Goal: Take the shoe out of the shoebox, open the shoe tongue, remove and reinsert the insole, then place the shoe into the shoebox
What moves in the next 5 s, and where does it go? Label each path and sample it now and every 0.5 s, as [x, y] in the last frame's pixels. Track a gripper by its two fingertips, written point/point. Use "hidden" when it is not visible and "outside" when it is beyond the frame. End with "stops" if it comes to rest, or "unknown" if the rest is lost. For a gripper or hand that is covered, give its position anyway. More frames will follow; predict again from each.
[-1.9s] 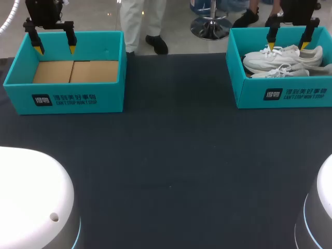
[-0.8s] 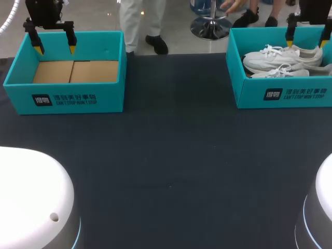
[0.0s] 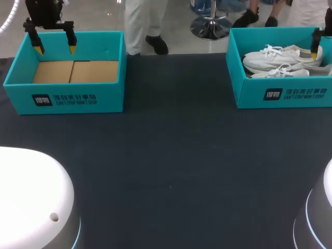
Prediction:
white sneaker: [292, 78] [292, 78] [292, 78] [292, 78] [292, 78] [292, 78] [292, 76] [293, 68] [295, 55] [291, 46] [280, 50]
robot's right gripper: [316, 59]/outside [315, 60]/outside [316, 64]/outside [323, 69]/outside [323, 73]/outside [323, 78]/outside [330, 78]/outside outside outside outside [327, 45]/[330, 45]

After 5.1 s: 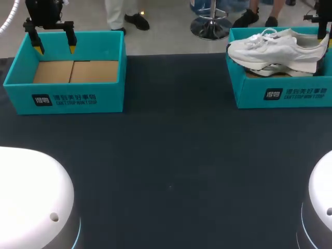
white sneaker: [278, 51] [267, 59] [256, 67] [246, 77] [236, 87] [205, 110] [193, 123] [187, 139] [188, 146] [188, 151] [188, 153]
robot's right gripper: [324, 47]/[327, 46] [315, 54]/[318, 54] [304, 63]/[307, 63] [305, 64]/[308, 64] [287, 80]/[290, 80] [258, 103]/[261, 103] [246, 116]/[250, 116] [238, 133]/[241, 133] [236, 142]/[239, 142] [234, 149]/[237, 150] [227, 148]/[240, 149]

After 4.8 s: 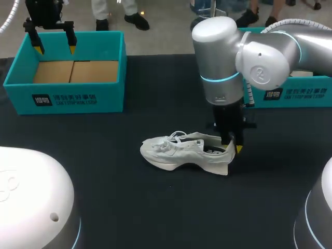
robot's right gripper: [232, 151]/[237, 151] [220, 139]/[246, 140] [224, 130]/[254, 131] [224, 130]/[254, 130] [227, 127]/[252, 118] [235, 135]/[250, 116] [243, 133]/[247, 112] [268, 135]/[261, 112] [273, 136]/[266, 114] [281, 144]/[273, 121] [289, 153]/[281, 129]

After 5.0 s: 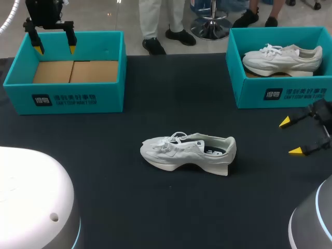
white sneaker: [188, 153] [188, 153] [188, 153] [188, 153] [188, 153] [188, 153] [188, 153] [188, 153] [194, 155] [199, 157] [200, 157]
robot's right gripper: [289, 153]/[281, 129] [286, 154]/[277, 131] [286, 153]/[277, 131] [271, 156]/[267, 134] [253, 163]/[254, 141] [238, 167]/[240, 145] [227, 165]/[229, 143] [220, 166]/[223, 144] [219, 166]/[221, 148] [232, 166]/[230, 147] [234, 166]/[231, 147]

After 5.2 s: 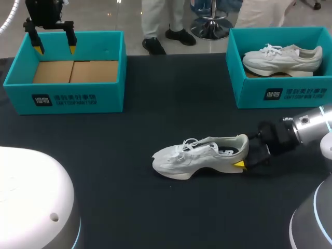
robot's left gripper: [44, 53]/[71, 53] [44, 53]/[71, 53] [44, 53]/[71, 53] [44, 53]/[71, 53] [48, 56]/[75, 54] [63, 70]/[91, 67] [85, 86]/[113, 83] [97, 96]/[125, 94] [98, 97]/[126, 95] [129, 111]/[157, 109] [159, 122]/[187, 124]

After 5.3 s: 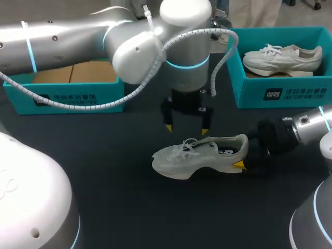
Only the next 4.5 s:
robot's left gripper: [173, 129]/[200, 132] [189, 136]/[216, 141] [195, 140]/[222, 146] [189, 143]/[215, 147] [182, 140]/[209, 143] [189, 144]/[199, 145] [184, 137]/[185, 137] [167, 135]/[169, 135] [162, 144]/[167, 144] [152, 143]/[176, 144]

